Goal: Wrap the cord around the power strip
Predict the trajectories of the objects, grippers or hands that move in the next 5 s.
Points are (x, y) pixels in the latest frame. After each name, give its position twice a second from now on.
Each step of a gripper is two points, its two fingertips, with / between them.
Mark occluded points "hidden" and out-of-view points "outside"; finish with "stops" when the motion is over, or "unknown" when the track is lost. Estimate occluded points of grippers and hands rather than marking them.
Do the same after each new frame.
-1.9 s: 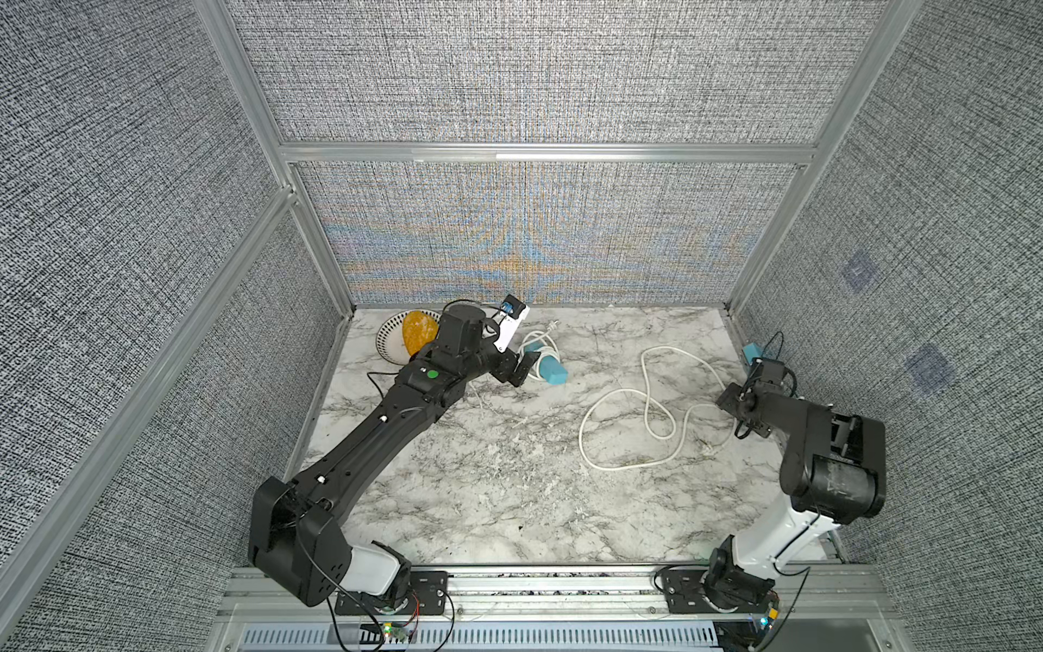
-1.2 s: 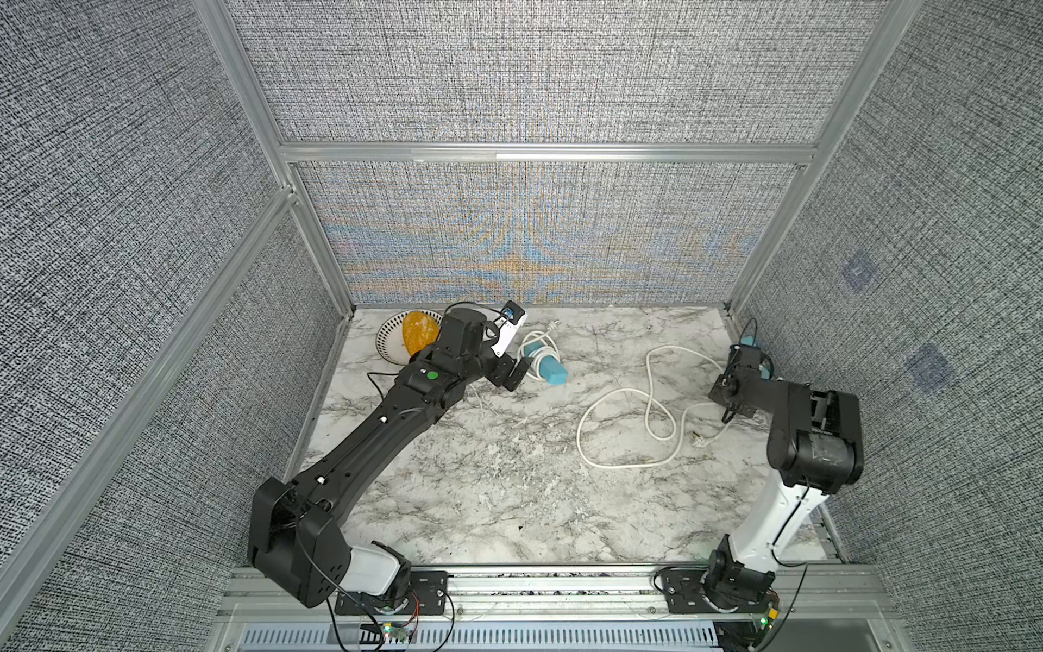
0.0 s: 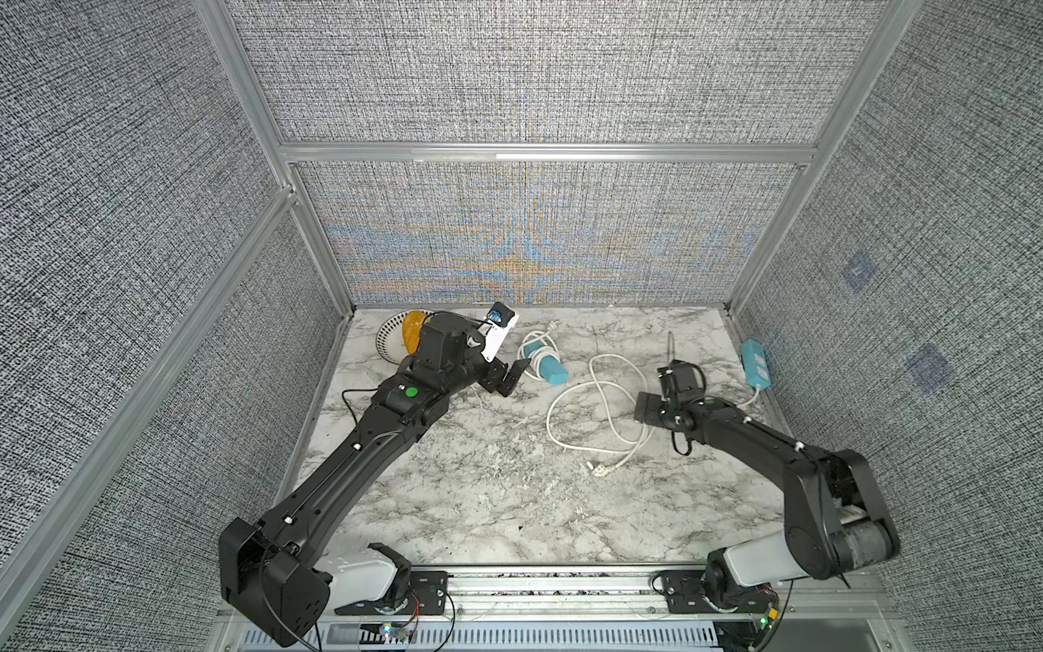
blue power strip: (755, 363) (755, 363) (758, 362) (756, 360) (745, 360) (690, 360) (636, 360) (626, 360) (624, 362) (631, 360) (621, 379)
white power cord: (611, 416) (611, 416) (619, 407) (621, 407) (615, 413) (584, 438) (552, 463) (556, 465) stops
robot's left gripper: (491, 331)/(528, 360) (486, 331)/(523, 360) (481, 329)/(519, 358) (486, 327)/(523, 358) (487, 325)/(523, 356) (487, 315)/(524, 346) (496, 306)/(532, 338) (506, 306)/(541, 339) (504, 311)/(539, 342) (510, 310)/(545, 339) (507, 320)/(542, 348)
robot's right gripper: (640, 408)/(679, 416) (693, 404)/(728, 423) (699, 392)/(723, 404) (696, 383)/(728, 399) (701, 390)/(706, 392) (646, 417)/(648, 418) (594, 444)/(620, 447) (627, 382)/(667, 385) (624, 364)/(656, 359) (633, 358)/(651, 359) (620, 353)/(656, 364)

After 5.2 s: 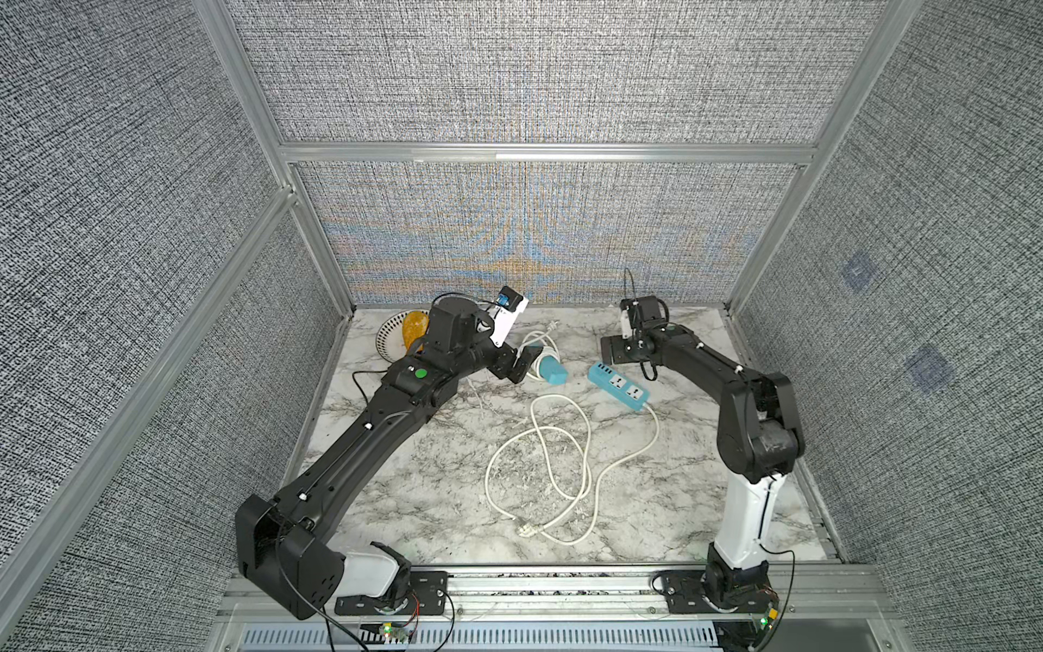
white power cord: (562, 469) (562, 469) (556, 477) (550, 484) (532, 494) (503, 502) (500, 497) (500, 497) (491, 499) (474, 496) (465, 484)
robot's left gripper: (504, 321)/(540, 349) (502, 318)/(539, 346) (515, 327)/(548, 355) (554, 362)/(584, 391) (576, 385)/(607, 419) (580, 385)/(608, 419) (587, 369)/(611, 397) (598, 378)/(610, 398) (596, 383)/(605, 402) (581, 379)/(587, 400) (589, 386)/(588, 408)
robot's right gripper: (604, 352)/(639, 349) (601, 368)/(628, 354) (597, 376)/(623, 362) (603, 377)/(618, 372) (613, 380)/(630, 388) (613, 369)/(626, 385) (611, 362)/(622, 379) (611, 366)/(622, 383) (619, 363)/(637, 397) (623, 383)/(655, 370) (609, 417)/(620, 376)

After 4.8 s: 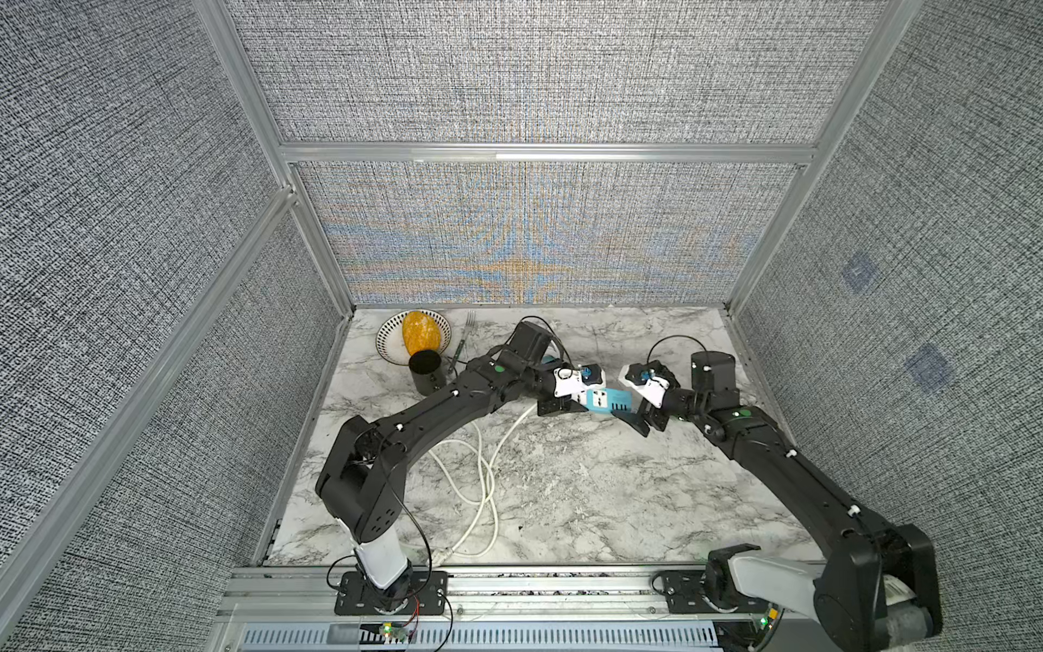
blue power strip: (603, 399) (606, 398) (609, 398) (610, 398) (619, 389) (631, 379) (645, 366) (660, 350) (673, 334) (684, 316) (664, 340)
white power cord: (464, 486) (466, 482) (466, 478) (466, 476) (467, 471) (469, 464) (480, 452) (497, 436) (515, 427) (538, 419) (537, 420)
robot's left gripper: (585, 386)/(586, 408) (595, 384)/(593, 406) (596, 380)/(595, 404) (599, 379)/(597, 402) (602, 378)/(599, 401) (575, 335)/(587, 379) (537, 365)/(559, 401) (541, 373)/(559, 396) (565, 384)/(567, 386) (613, 385)/(614, 388) (632, 385)/(632, 388)
robot's right gripper: (612, 412)/(629, 373) (605, 414)/(610, 389) (607, 417)/(612, 394) (611, 415)/(617, 393) (614, 417)/(621, 394) (628, 404)/(638, 384) (640, 387)/(652, 366) (653, 374)/(668, 355) (662, 353)/(680, 338) (675, 333)/(696, 329) (674, 331)/(695, 328)

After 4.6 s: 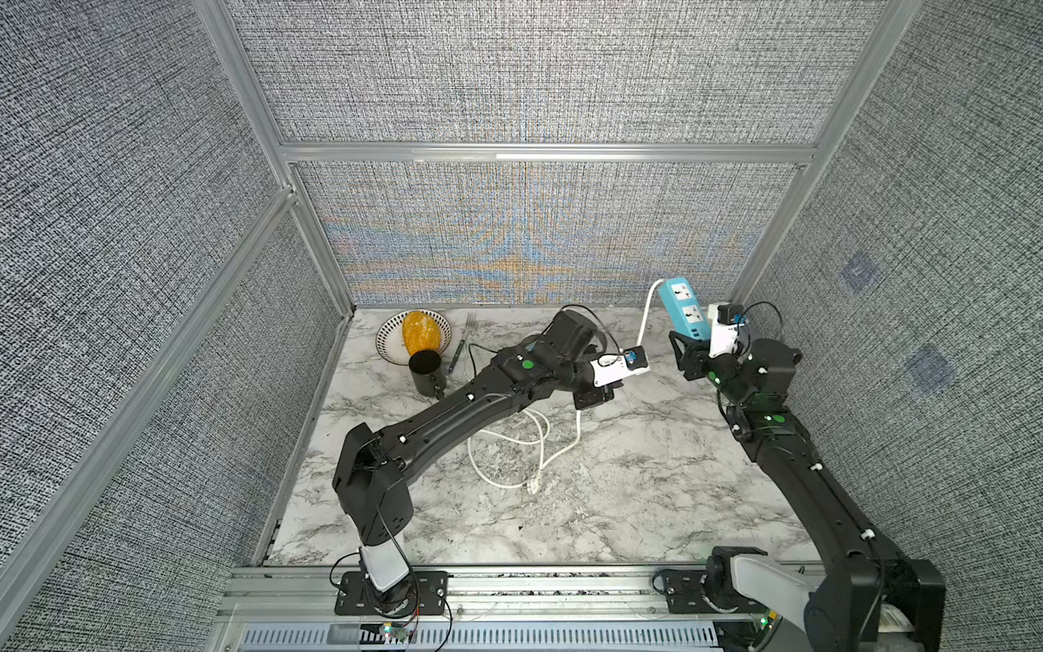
blue power strip: (686, 313) (659, 347) (631, 381) (616, 405) (629, 402) (651, 372) (660, 340) (661, 319) (697, 291) (703, 301) (672, 331)
white power cord: (543, 417) (536, 420) (529, 424) (526, 423) (532, 422) (546, 418) (563, 405) (579, 396) (587, 392) (581, 376) (570, 377)
robot's left gripper: (620, 384)/(620, 387) (633, 385)/(633, 388) (610, 380)/(609, 383) (594, 361)/(593, 365) (592, 352)/(592, 357) (610, 358)/(611, 366) (598, 372)/(606, 396) (615, 400)/(621, 415) (616, 405)/(617, 408) (577, 374)/(578, 377) (549, 368)/(550, 371)
robot's right gripper: (674, 332)/(694, 328) (665, 338)/(686, 333) (629, 390)/(643, 375) (608, 430)/(614, 406) (615, 429)/(622, 403) (637, 384)/(654, 363) (635, 358)/(653, 340) (636, 336)/(655, 318) (675, 310)/(698, 300) (684, 323)/(707, 318) (687, 334)/(706, 331)

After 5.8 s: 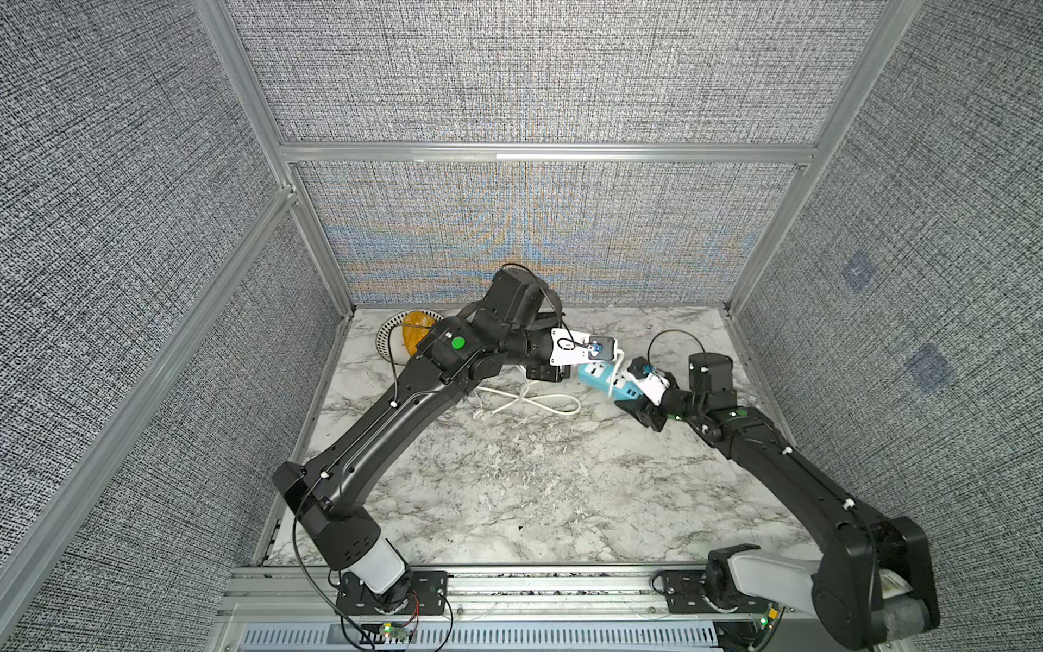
blue power strip: (613, 383) (613, 410) (651, 384) (678, 327) (699, 303) (719, 289) (741, 279) (755, 293) (709, 321) (636, 364) (607, 392)
white power cord: (552, 388) (555, 383) (567, 375) (585, 372) (605, 376) (626, 382) (642, 381) (634, 360) (601, 360) (570, 385) (562, 378)
robot's left gripper: (585, 346)/(584, 350) (584, 324)/(584, 328) (600, 351)/(600, 354) (629, 366)/(629, 369) (635, 371)/(636, 375) (631, 417)/(632, 424) (623, 430)/(624, 432) (581, 382)/(582, 385) (572, 367)/(573, 370) (590, 331)/(590, 335) (588, 297)/(589, 301)
robot's right gripper: (616, 402)/(626, 385) (608, 436)/(611, 410) (634, 401)/(649, 377) (665, 334)/(691, 323) (663, 327)/(689, 317) (695, 300)/(725, 296) (716, 293)/(748, 292) (736, 311)/(764, 312) (699, 340)/(722, 338) (631, 387)/(646, 373) (597, 438)/(600, 417)

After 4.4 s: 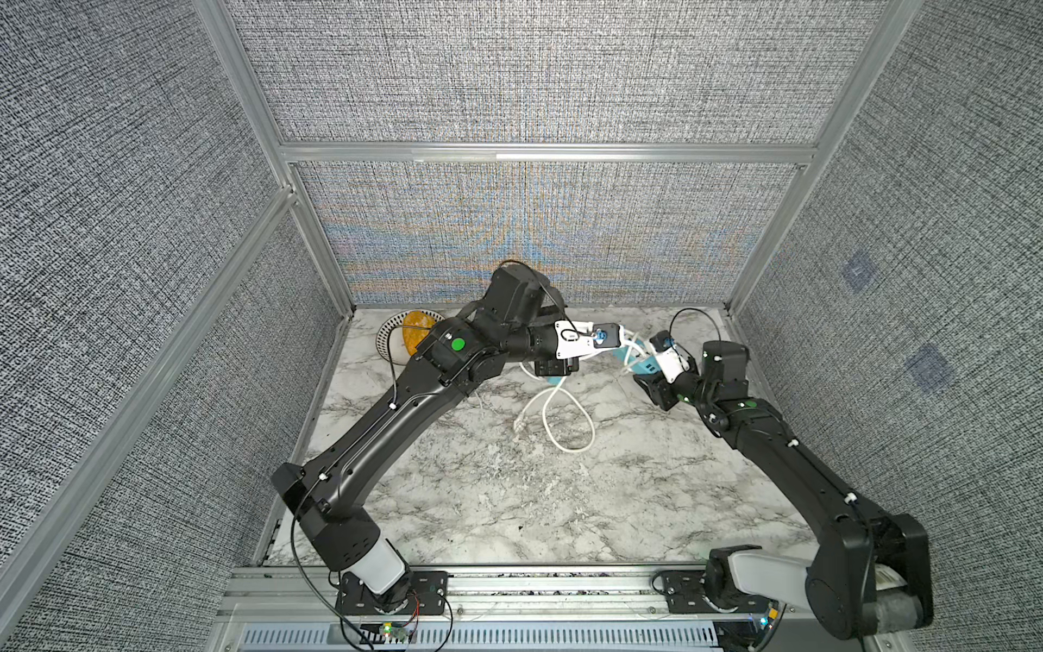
blue power strip: (642, 359) (613, 387) (590, 411) (607, 407) (653, 373) (694, 326) (695, 296) (653, 321) (619, 384) (603, 409) (601, 422)
white power cord: (572, 386) (564, 379) (560, 374) (570, 376) (583, 367) (599, 354) (595, 353) (564, 372) (551, 387) stops
robot's left gripper: (593, 338)/(593, 342) (583, 298)/(583, 302) (593, 294)/(593, 298) (589, 306)/(589, 309) (604, 325)/(605, 328) (610, 350)/(611, 353) (603, 349)/(604, 353) (602, 334)/(601, 338) (587, 324)/(586, 328) (579, 309)/(578, 312) (588, 304)/(587, 308)
robot's right gripper: (636, 376)/(652, 364) (604, 430)/(610, 410) (590, 431)/(593, 408) (594, 426)/(600, 397) (631, 384)/(653, 362) (683, 317)/(716, 310) (691, 310)/(720, 306) (639, 344)/(659, 331) (618, 405)/(627, 384) (605, 432)/(608, 409) (600, 437)/(604, 408)

